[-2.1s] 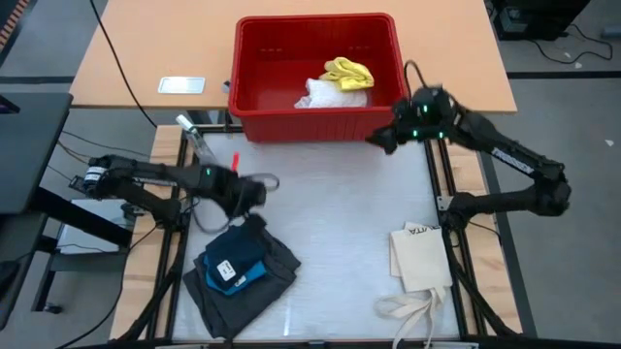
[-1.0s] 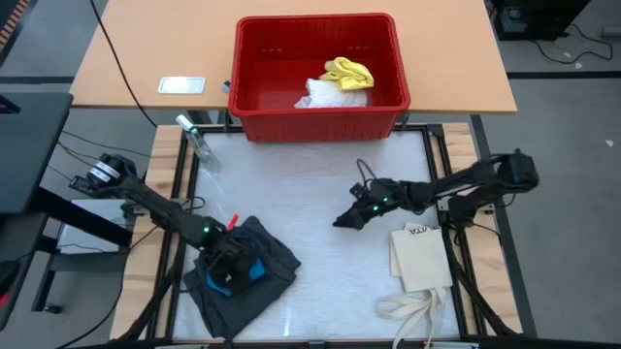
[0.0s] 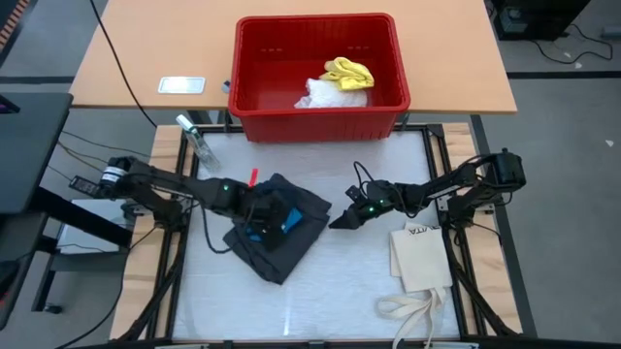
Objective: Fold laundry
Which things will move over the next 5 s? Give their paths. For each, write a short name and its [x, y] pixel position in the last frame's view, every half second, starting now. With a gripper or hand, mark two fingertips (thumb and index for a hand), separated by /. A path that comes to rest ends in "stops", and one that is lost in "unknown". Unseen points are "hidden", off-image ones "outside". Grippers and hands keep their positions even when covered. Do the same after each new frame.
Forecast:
dark grey folded garment: [278, 228] [277, 227] [273, 224] [274, 217] [287, 208] [292, 216] [289, 218] [286, 220] [289, 217] [293, 214] [297, 189]
bright blue cloth: [273, 219] [272, 218] [268, 214] [266, 202] [283, 179] [293, 196] [289, 203] [284, 210] [284, 208] [285, 204] [286, 181]
navy cloth with white label: [269, 209] [268, 208] [266, 201] [269, 190] [285, 174] [291, 186] [286, 192] [281, 199] [281, 201] [283, 201] [284, 183]
robot's left gripper: [271, 215]/[281, 232] [273, 214]/[283, 234] [274, 220]/[276, 225] [275, 203]/[276, 206] [286, 166]/[287, 168] [299, 199]/[301, 201] [297, 214]/[299, 216] [295, 212]/[297, 213] [298, 208]/[299, 209] [308, 207]/[309, 210] [305, 184]/[306, 187]
robot's right gripper: [329, 226]/[333, 224] [329, 227]/[333, 224] [330, 230]/[333, 227] [331, 229]/[334, 226] [330, 223]/[333, 221] [334, 217]/[338, 217] [332, 208]/[339, 209] [298, 209]/[304, 209] [304, 208]/[305, 208] [309, 211]/[309, 211] [309, 191]/[309, 191]

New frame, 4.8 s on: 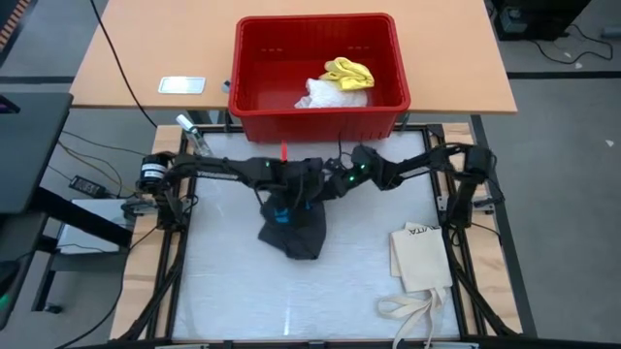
dark grey folded garment: [295, 211] [301, 155] [299, 66] [309, 56] [314, 71] [311, 76] [294, 85] [289, 87] stops
bright blue cloth: [286, 202] [285, 149] [282, 48] [290, 47] [293, 75] [288, 87] hidden hidden hidden hidden hidden
navy cloth with white label: [283, 201] [286, 155] [285, 70] [288, 57] [290, 81] [278, 86] [267, 90] hidden hidden hidden hidden
hand on the left: outside outside outside [278, 316]/[274, 303] [284, 296]/[281, 283] [255, 306]/[249, 292] [257, 316]/[251, 303] [246, 320]/[240, 308] outside outside outside
hand on the right: outside outside outside [319, 316]/[327, 303] [321, 289]/[326, 277] [319, 287]/[328, 276] [330, 299]/[336, 285] [342, 297]/[349, 283] outside outside outside
robot's left gripper: [304, 199]/[305, 202] [303, 157]/[304, 160] [306, 51]/[308, 55] [307, 49]/[308, 52] [311, 78]/[312, 79] [287, 69]/[293, 73] [302, 55]/[308, 65] [270, 91]/[277, 97] [268, 76]/[270, 82] [255, 140]/[255, 147] [257, 191]/[256, 197]
robot's right gripper: [309, 206]/[309, 206] [303, 156]/[302, 156] [284, 49]/[283, 49] [283, 45]/[283, 45] [296, 67]/[296, 67] [297, 65]/[304, 66] [296, 43]/[298, 47] [311, 51]/[317, 51] [345, 77]/[346, 76] [368, 139]/[368, 139] [374, 184]/[374, 184]

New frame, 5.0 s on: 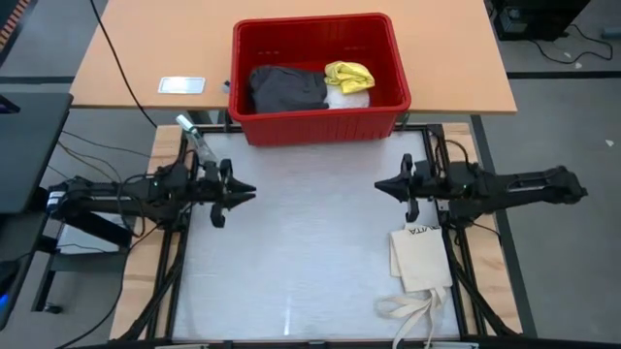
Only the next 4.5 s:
hand on the left: outside outside outside outside outside outside outside [3, 283]/[15, 281] [16, 266]/[25, 271] [13, 268]/[24, 270]
robot's left gripper: [257, 191]/[256, 197] [250, 199]/[250, 199] [247, 198]/[247, 198] [248, 209]/[248, 209] [242, 207]/[242, 207] [246, 205]/[246, 205] stops
robot's right gripper: [374, 184]/[374, 184] [383, 194]/[383, 194] [382, 202]/[382, 202] stops

